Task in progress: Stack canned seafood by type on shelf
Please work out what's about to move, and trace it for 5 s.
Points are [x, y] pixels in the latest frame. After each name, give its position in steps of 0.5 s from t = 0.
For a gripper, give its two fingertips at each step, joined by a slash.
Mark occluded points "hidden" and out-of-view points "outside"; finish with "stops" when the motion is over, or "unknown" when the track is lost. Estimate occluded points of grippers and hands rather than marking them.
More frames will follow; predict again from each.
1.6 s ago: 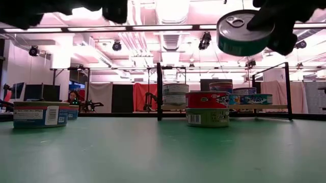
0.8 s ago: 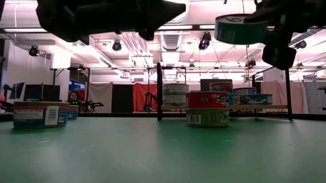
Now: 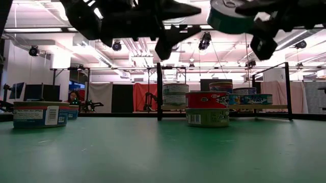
teal tuna can: [232, 14] [227, 19] [221, 22] [210, 18] [200, 13] [191, 9] [189, 6] [188, 3] [188, 2] [196, 3] [198, 2]
robot's left gripper: [200, 26]/[199, 10] [203, 27]/[202, 8] [209, 29]/[211, 13] [216, 29]/[217, 20] [194, 17]/[190, 8] [190, 16]/[187, 5] [188, 17]/[185, 6] [186, 8]/outside [187, 2]/outside [190, 5]/outside outside
robot's right gripper: [235, 14]/[231, 26] [228, 22]/[226, 32] [224, 22]/[223, 31] [225, 19]/[223, 36] outside/[230, 20] outside [205, 12]/outside [198, 8]/outside [200, 0]/outside [211, 11]/[209, 4] outside

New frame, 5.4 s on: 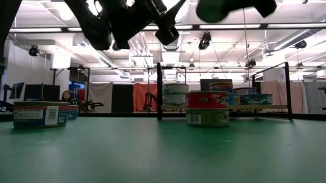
teal tuna can: [213, 7] [243, 48] [254, 64] [258, 75] [259, 78] [260, 83] [259, 84] [260, 92] [252, 93] [253, 103] [255, 113]
robot's left gripper: outside outside [149, 9]/outside [137, 4]/outside [137, 6]/outside [137, 6]/outside [137, 7]/outside stops
robot's right gripper: [222, 12]/[221, 6] [251, 49]/[250, 46] [262, 65]/[259, 61] [268, 76]/[265, 71] [268, 79]/[265, 75] [269, 84]/[265, 79] [270, 85]/[263, 76] [273, 86]/[269, 78] [270, 84]/[267, 77] [270, 83]/[269, 76] [250, 65]/[251, 67]

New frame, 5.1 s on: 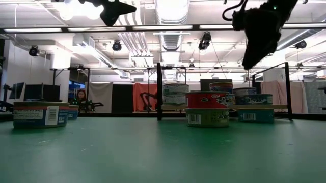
teal tuna can: [256, 115] [256, 115] [256, 115] [263, 116] [284, 117] [302, 119] [288, 120] [278, 121] [277, 120] stops
robot's left gripper: [136, 9]/outside [136, 10]/outside [137, 10]/outside [145, 4]/outside [155, 2]/outside outside [201, 18]/[201, 18] [253, 38]/[253, 38] [260, 98]/[260, 98] [251, 109]/[251, 109] [252, 110]/[252, 110]
robot's right gripper: [245, 66]/[247, 69] [260, 96]/[260, 96] [262, 107]/[262, 107] [272, 112]/[272, 112] [312, 111]/[312, 111] [322, 86]/[322, 86] [319, 113]/[319, 113] [280, 81]/[280, 81] outside [315, 74]/[315, 74] [301, 80]/[306, 91]

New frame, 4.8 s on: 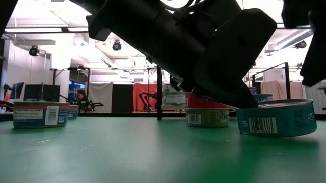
teal tuna can: [276, 118] [278, 118] [281, 118] [281, 117] [281, 118] [283, 108] [285, 95] [275, 66] [252, 49] [252, 67] [252, 73]
robot's left gripper: [251, 110]/[251, 110] [252, 110]/[252, 110] [254, 111]/[254, 111] [254, 112]/[254, 112] [251, 116]/[251, 116] [246, 121]/[246, 121] [253, 114]/[253, 114] [224, 67]/[224, 67] [193, 2]/[193, 2] outside outside
robot's right gripper: [308, 77]/[310, 84] [294, 78]/[301, 95] [294, 94]/[303, 114] [292, 94]/[302, 117] [294, 108]/[305, 132] [280, 99]/[290, 125] [276, 92]/[280, 104] [274, 57]/[278, 64] [252, 43]/[257, 45] [250, 61]/[255, 62] [250, 70]/[256, 71]

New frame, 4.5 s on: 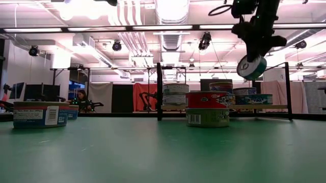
teal tuna can: [252, 67] [252, 73] [253, 79] [253, 83] [252, 82] [253, 83] [253, 82] [254, 82] [248, 71] [220, 22] [215, 7]
robot's left gripper: outside outside outside outside outside outside outside outside outside outside [184, 9]/outside
robot's right gripper: [250, 61]/[255, 62] [250, 70]/[256, 71] [249, 73]/[255, 74] [251, 77]/[256, 77] [251, 77]/[257, 77] [251, 77]/[258, 77] [251, 77]/[259, 77] [251, 77]/[258, 77] [246, 66]/[252, 67] [223, 16]/[225, 25] outside/[219, 10]

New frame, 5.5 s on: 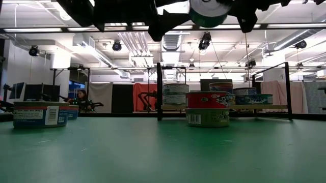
teal tuna can: [209, 9] [200, 6] [199, 10] [190, 18] [187, 18] [188, 12] [191, 8] [198, 7] [213, 22] [234, 49] [256, 75]
robot's left gripper: [191, 14]/outside [192, 15]/outside [192, 9]/[192, 1] [185, 14]/[184, 4] [182, 21]/[181, 10] [182, 22]/[181, 12] [184, 10]/outside [185, 12]/outside [178, 13]/outside [177, 14]/outside [176, 19]/[173, 0]
robot's right gripper: outside/[215, 9] outside/[207, 5] outside/[204, 10] outside outside [202, 25]/[199, 6] [193, 17]/[191, 3] [196, 14]/[195, 5] [224, 16]/[223, 13] [257, 50]/[256, 47] [259, 79]/[260, 74]

